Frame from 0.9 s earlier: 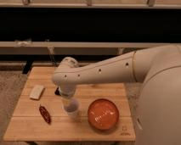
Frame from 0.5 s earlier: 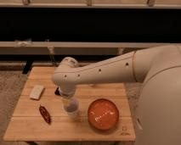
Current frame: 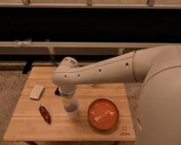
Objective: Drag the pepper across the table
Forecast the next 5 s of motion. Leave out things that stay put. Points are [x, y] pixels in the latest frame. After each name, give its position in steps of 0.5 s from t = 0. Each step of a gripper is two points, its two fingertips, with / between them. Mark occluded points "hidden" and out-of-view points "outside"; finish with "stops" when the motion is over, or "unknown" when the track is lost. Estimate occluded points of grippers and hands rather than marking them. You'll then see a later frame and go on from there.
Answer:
dark red pepper: [45, 115] [45, 115] [45, 115] [45, 115] [45, 115] [45, 115] [45, 115] [45, 115] [45, 115] [46, 114] [50, 112]
robot's right gripper: [65, 107]/[69, 91] [65, 107]/[69, 91] [65, 107]/[69, 91] [64, 107]/[68, 91] [47, 110]/[50, 93] [37, 117]/[39, 100] [35, 120]/[37, 104] [36, 117]/[39, 103] [37, 115]/[41, 101] [37, 115]/[41, 102] [39, 110]/[41, 106]

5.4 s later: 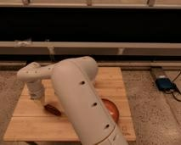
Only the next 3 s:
dark red pepper: [53, 110] [48, 111] [43, 112] [37, 114] [29, 117] [24, 119] [20, 121]
robot's right gripper: [40, 107]/[41, 106] [37, 108]/[38, 107] [29, 112]/[29, 111] [20, 118]/[20, 117] [11, 125]/[10, 122] [5, 134]/[3, 121] [4, 136]/[0, 119]

